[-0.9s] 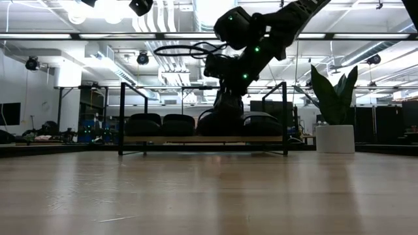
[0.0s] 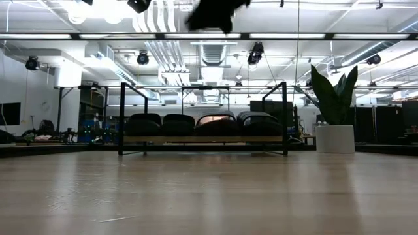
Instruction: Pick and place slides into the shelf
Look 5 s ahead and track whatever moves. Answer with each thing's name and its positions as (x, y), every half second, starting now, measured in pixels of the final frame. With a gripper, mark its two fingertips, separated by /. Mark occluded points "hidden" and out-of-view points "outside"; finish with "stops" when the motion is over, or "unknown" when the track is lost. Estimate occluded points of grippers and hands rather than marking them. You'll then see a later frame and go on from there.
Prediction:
robot's left gripper: outside outside outside outside outside outside outside outside (137, 15)/(138, 1) (105, 56)/(104, 47) (102, 54)/(98, 48)
robot's right gripper: (185, 32)/(188, 37) outside outside outside (323, 13)/(323, 13) (335, 24)/(335, 24) (329, 43)/(329, 43) (328, 49)/(328, 49) stops

